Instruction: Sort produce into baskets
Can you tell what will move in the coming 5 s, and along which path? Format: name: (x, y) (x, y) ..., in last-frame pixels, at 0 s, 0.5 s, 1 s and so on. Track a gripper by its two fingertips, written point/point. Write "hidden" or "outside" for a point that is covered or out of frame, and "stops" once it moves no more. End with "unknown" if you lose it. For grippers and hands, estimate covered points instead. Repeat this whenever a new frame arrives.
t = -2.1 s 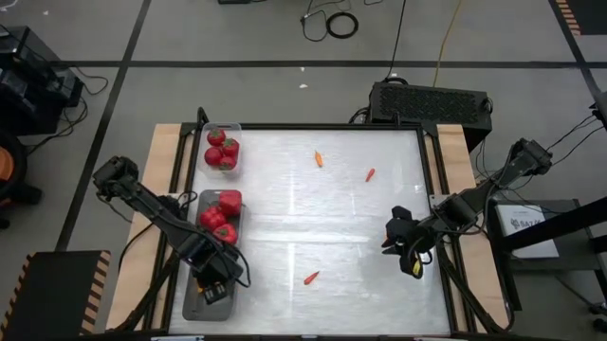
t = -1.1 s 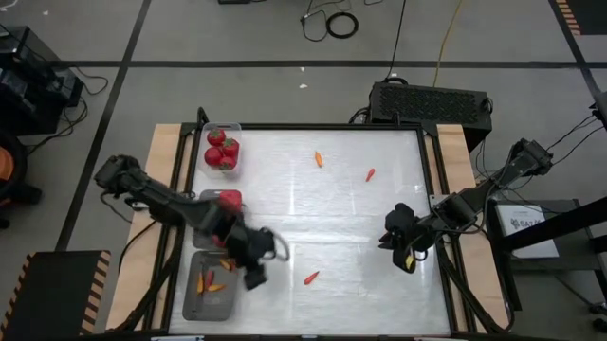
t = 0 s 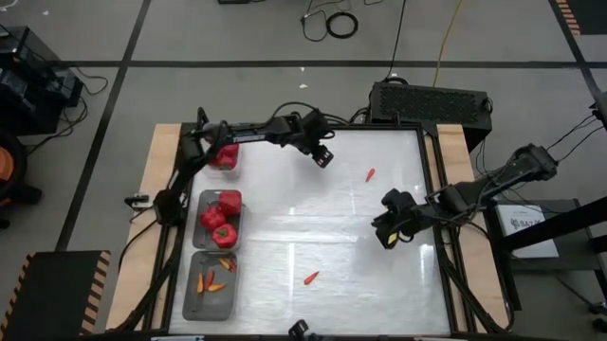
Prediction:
robot's left gripper: (319, 149)/(325, 155) (314, 151)/(319, 156) (320, 158)/(325, 163) (323, 154)/(324, 167) (319, 153)/(319, 169) (323, 157)/(316, 171) (324, 158)/(317, 169) (324, 159)/(319, 165) (323, 162)/(323, 162) (328, 165)/(328, 165) (304, 150)/(304, 150)
robot's right gripper: (372, 225)/(374, 222) (371, 219)/(373, 216) (372, 220)/(374, 216) (374, 223)/(376, 220) (374, 224)/(376, 221) (374, 224)/(376, 220) (374, 224)/(376, 220) (373, 224)/(375, 221) (371, 224)/(373, 221) (372, 227)/(374, 224) (357, 200)/(359, 198)

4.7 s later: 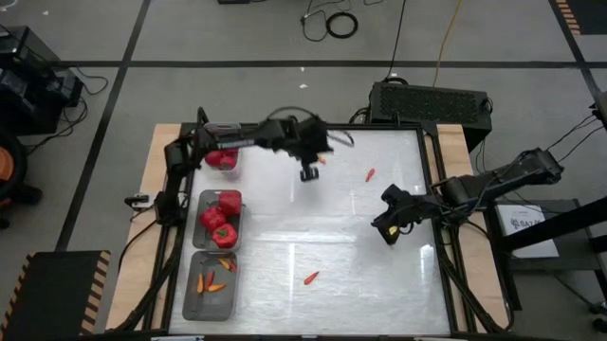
orange chili pepper: (320, 157) (320, 157) hidden hidden hidden hidden hidden (247, 250) (214, 269) (222, 274) (224, 275)
robot's left gripper: (318, 160)/(318, 160) (298, 140)/(298, 140) (270, 130)/(270, 130) (266, 129)/(266, 129) (265, 130)/(265, 130) (223, 140)/(223, 140) (220, 157)/(220, 157) (231, 175)/(231, 175) (235, 185)/(235, 187) (236, 182)/(237, 190) (236, 189)/(237, 197)
robot's right gripper: (372, 225)/(374, 222) (341, 181)/(344, 179) (318, 163)/(324, 156) (315, 161)/(324, 153) (320, 168)/(325, 163) (321, 176)/(322, 175) (296, 219)/(296, 219) (249, 251)/(249, 251) (218, 272)/(218, 272) (220, 276)/(221, 270) (223, 278)/(224, 267)

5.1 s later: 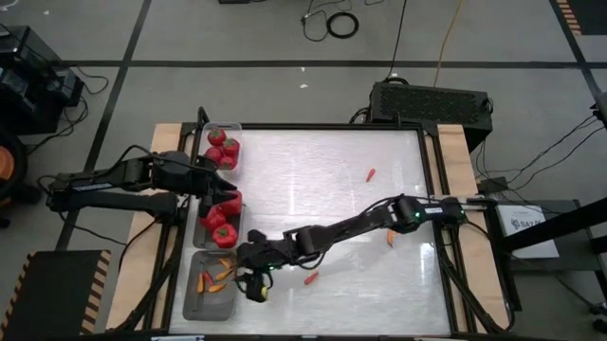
red chili pepper: (370, 174) (370, 174) (370, 174) (370, 174) (370, 174) (370, 174) (357, 179) (300, 193) (241, 258) (214, 268) (214, 267)
robot's left gripper: (237, 189)/(237, 197) (250, 195)/(249, 204) (255, 210)/(255, 217) (266, 215)/(267, 222) (270, 215)/(271, 223) (270, 215)/(271, 223) (270, 216)/(270, 224) (254, 210)/(254, 219) (242, 203)/(242, 212) stops
robot's right gripper: (232, 278)/(233, 267) (302, 225)/(306, 215) (334, 168)/(340, 159) (366, 159)/(375, 155) (365, 171)/(375, 169) (366, 180)/(372, 179) (364, 179)/(364, 178) (301, 199)/(301, 199) (245, 260)/(245, 260) (215, 271)/(215, 271) (218, 271)/(218, 267)

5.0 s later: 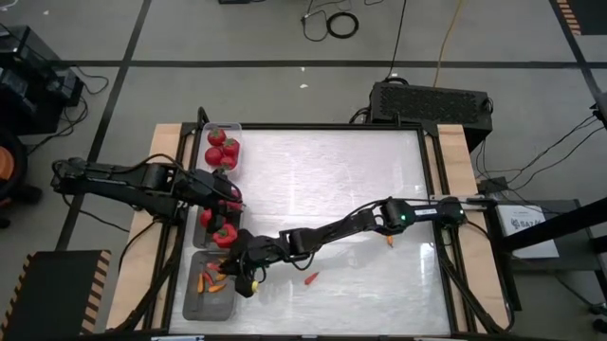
red chili pepper: (311, 278) (311, 278) (311, 278) (311, 278) hidden hidden hidden hidden hidden (237, 278) (227, 282)
robot's right gripper: (218, 271)/(218, 267) (221, 270)/(222, 264) (278, 257)/(279, 252) (312, 268)/(312, 262) (308, 282)/(306, 275) (314, 283)/(310, 271) (320, 280)/(317, 271) (318, 276)/(318, 275) (271, 280)/(271, 280) (237, 274)/(237, 274) (223, 276)/(222, 276)

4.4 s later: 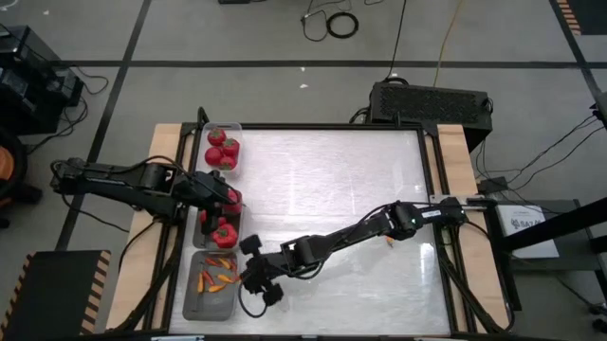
red chili pepper: (239, 278) (229, 281) (219, 285) (211, 288) stops
robot's left gripper: (235, 205)/(235, 214) (235, 204)/(235, 214) (236, 204)/(236, 213) (236, 203)/(236, 213) (242, 199)/(243, 208) (249, 192)/(251, 201) (273, 192)/(275, 199) (278, 197)/(280, 204) (278, 198)/(280, 205) (277, 200)/(279, 207) (265, 210)/(267, 218)
robot's right gripper: (244, 275)/(244, 275) (222, 276)/(222, 276) (226, 279)/(224, 272) (256, 254)/(256, 244) (319, 225)/(323, 213) (364, 225)/(375, 214) (385, 230)/(399, 225) (384, 236)/(394, 233) (385, 237)/(391, 235) (387, 236)/(387, 236) (351, 225)/(352, 224)

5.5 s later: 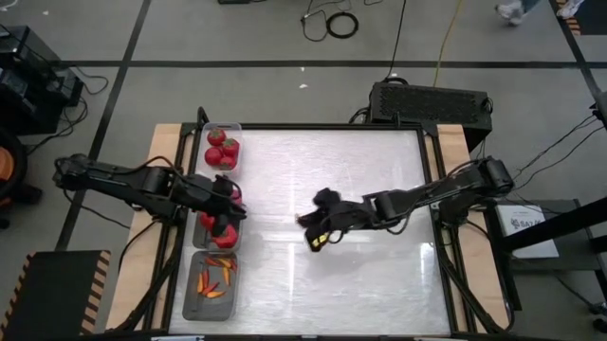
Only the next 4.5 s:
orange chili pepper: (298, 220) (251, 243) (215, 262) (221, 265) (227, 269) (231, 271) stops
robot's left gripper: (246, 213)/(247, 217) (241, 202)/(241, 208) (239, 196)/(241, 207) (239, 197)/(241, 207) (239, 197)/(241, 207) (246, 193)/(247, 204) (254, 182)/(256, 193) (262, 170)/(263, 181) (272, 167)/(275, 178) (273, 164)/(275, 175)
robot's right gripper: (300, 220)/(300, 220) (241, 250)/(241, 250) (213, 263)/(213, 262) (216, 267)/(216, 266) (215, 271)/(216, 262) (229, 253)/(229, 243) (271, 236)/(270, 226) (312, 218)/(310, 208) (344, 194)/(342, 183) (362, 188)/(363, 178)

